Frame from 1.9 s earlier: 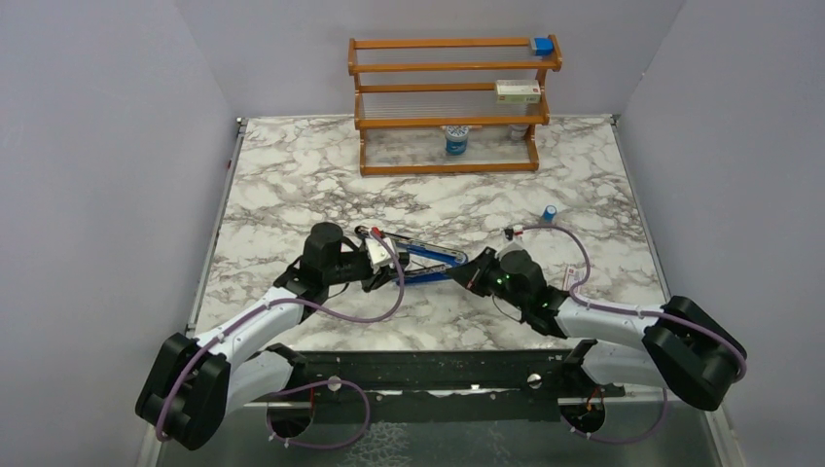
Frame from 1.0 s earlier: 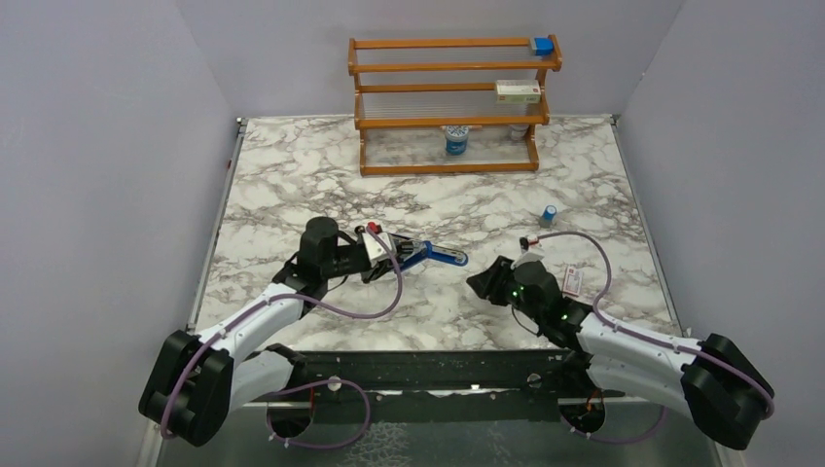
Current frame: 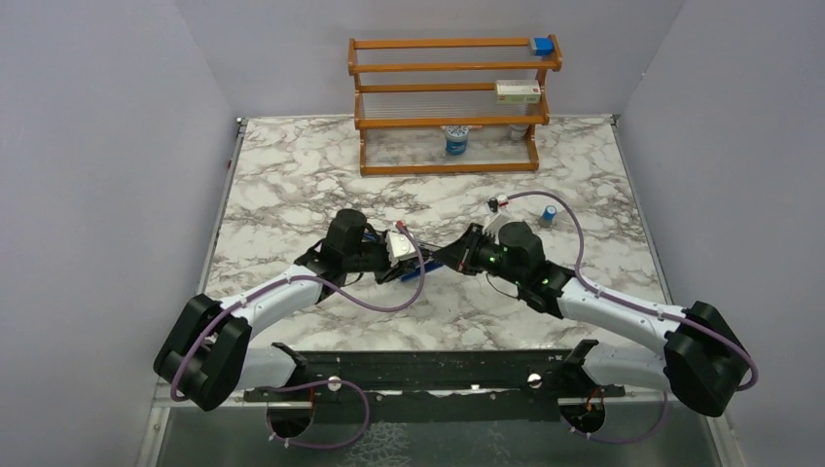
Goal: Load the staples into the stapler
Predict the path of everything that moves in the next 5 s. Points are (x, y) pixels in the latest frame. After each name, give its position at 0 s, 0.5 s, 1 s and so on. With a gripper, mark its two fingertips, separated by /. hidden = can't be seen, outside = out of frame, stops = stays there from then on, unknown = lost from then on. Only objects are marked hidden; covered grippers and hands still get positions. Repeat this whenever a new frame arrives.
robot's right gripper: (433, 253)/(435, 253) (429, 259)/(433, 259) (425, 260)/(438, 263) (425, 260)/(438, 263) (429, 259)/(440, 261) (437, 246)/(446, 248) (434, 251)/(443, 253) (434, 256)/(440, 257) (441, 257)/(443, 259) (459, 271)/(461, 273) (472, 276)/(473, 277)

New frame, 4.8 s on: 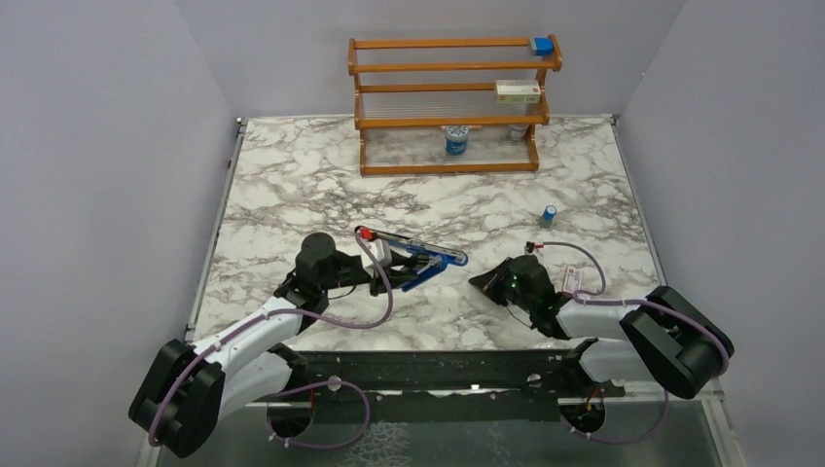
robot's left gripper: (416, 263)/(418, 273) (418, 262)/(421, 272) (426, 259)/(430, 268) (425, 258)/(429, 267) (424, 236)/(441, 269) (436, 222)/(473, 236) (429, 239)/(465, 245) (431, 240)/(456, 241) (407, 231)/(417, 230) (350, 263)/(376, 255) (343, 276)/(368, 268)
robot's right gripper: (471, 279)/(471, 279) (465, 253)/(473, 256) (450, 242)/(460, 244) (448, 252)/(452, 253) (455, 254)/(456, 254) (467, 248)/(468, 248) (468, 247)/(469, 248) (468, 247)/(469, 247) (470, 246)/(471, 247) (471, 250)/(472, 250) (472, 256)/(473, 256)

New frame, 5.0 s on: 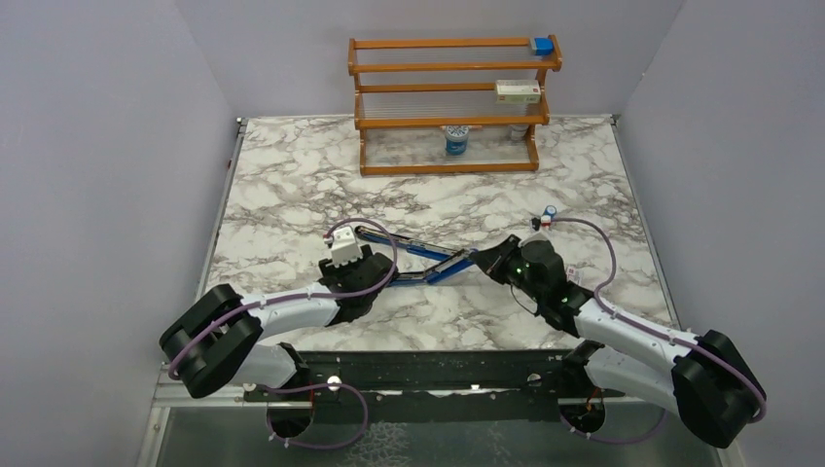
robot's left gripper: (343, 276)/(368, 268) (341, 268)/(377, 260) (396, 234)/(423, 257) (422, 254)/(424, 281) (423, 265)/(424, 288) (430, 266)/(430, 280) (428, 274)/(428, 280) (423, 277)/(423, 283) (416, 263)/(415, 270) (416, 262)/(413, 280) (415, 259)/(410, 287)
robot's right gripper: (472, 256)/(473, 256) (475, 267)/(475, 268) (473, 267)/(474, 267) (469, 265)/(470, 265) (468, 264)/(468, 264) (467, 263)/(468, 264) (467, 264)/(468, 264) (485, 264)/(492, 268) (489, 270)/(497, 274) (486, 274)/(494, 277) (470, 272)/(478, 274)

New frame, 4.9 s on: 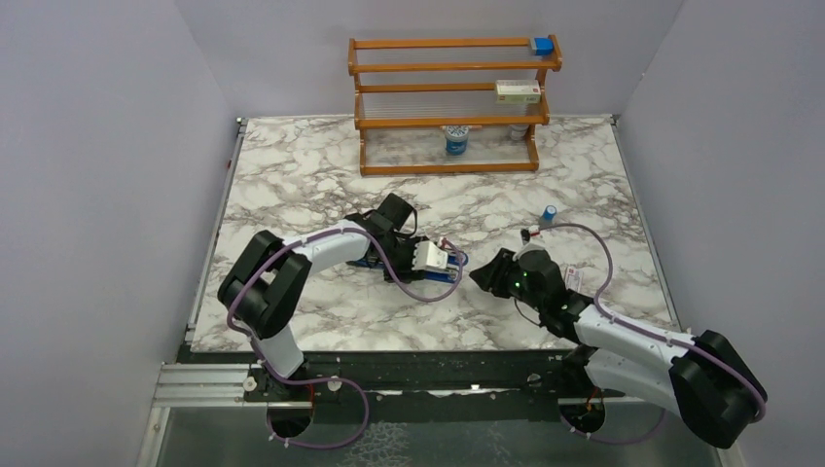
small red and white staple box: (571, 281) (571, 281) hidden (571, 281) (571, 281) (571, 281) (565, 280) (558, 278) stops
robot's left gripper: (415, 264)/(412, 282) (405, 220)/(412, 258) (354, 200)/(391, 207) (355, 209)/(391, 211) stops
robot's right gripper: (472, 272)/(481, 274) (466, 258)/(475, 259) (461, 234)/(475, 234) (498, 232)/(521, 237) (551, 238)/(576, 257) (568, 253)/(592, 277) (559, 254)/(581, 279) (550, 257)/(570, 278) (552, 261)/(568, 277) (548, 261)/(566, 274) (550, 267)/(562, 275)

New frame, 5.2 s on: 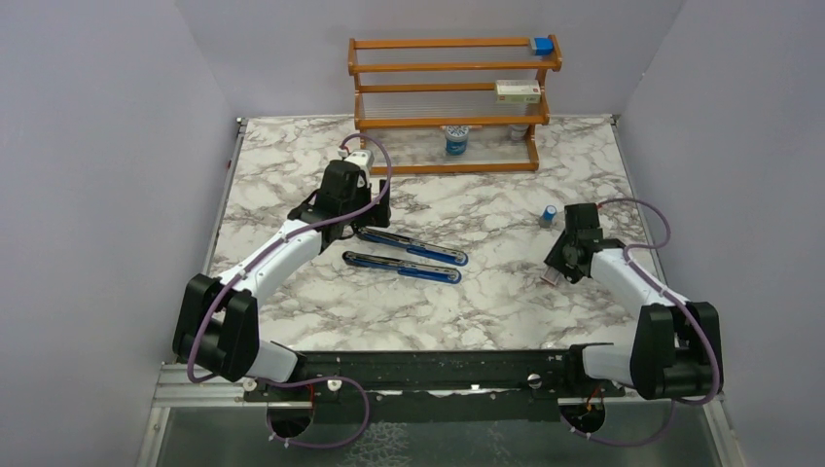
small red and white staple box: (554, 272) (522, 249) (486, 228) (472, 228) (466, 228) stops
robot's left gripper: (354, 209)/(389, 212) (353, 210)/(388, 213) (351, 209)/(386, 211) (352, 210)/(387, 211) (352, 208)/(387, 210) (366, 199)/(399, 201) (392, 186)/(420, 186) (399, 189)/(424, 189) (411, 194)/(432, 191) (435, 210)/(447, 206) (443, 215)/(451, 213)
robot's right gripper: (551, 263)/(563, 270) (510, 241)/(523, 242) (477, 224)/(487, 219) (464, 224)/(471, 215) (452, 239)/(463, 221) (462, 234)/(483, 223) (456, 230)/(473, 215) (462, 236)/(474, 223) stops

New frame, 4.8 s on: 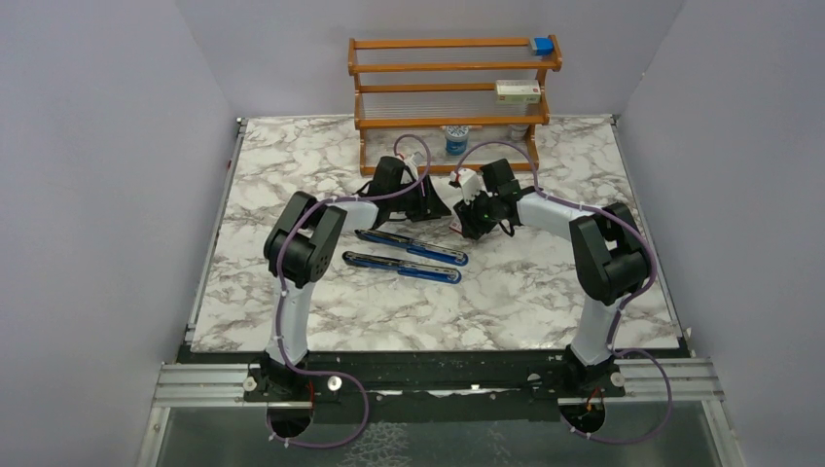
robot's left gripper: (442, 215)/(450, 212) (446, 217)/(453, 215) (453, 217)/(458, 215) (454, 219)/(459, 217) (461, 223)/(466, 222) (459, 226)/(463, 225) (450, 221)/(453, 220) (448, 224)/(450, 223) stops
robot's right gripper: (463, 235)/(472, 226) (463, 235)/(471, 227) (463, 235)/(471, 227) (463, 235)/(471, 227) (462, 237)/(471, 228) (458, 239)/(471, 226) (459, 237)/(476, 222) (467, 240)/(482, 239) stops

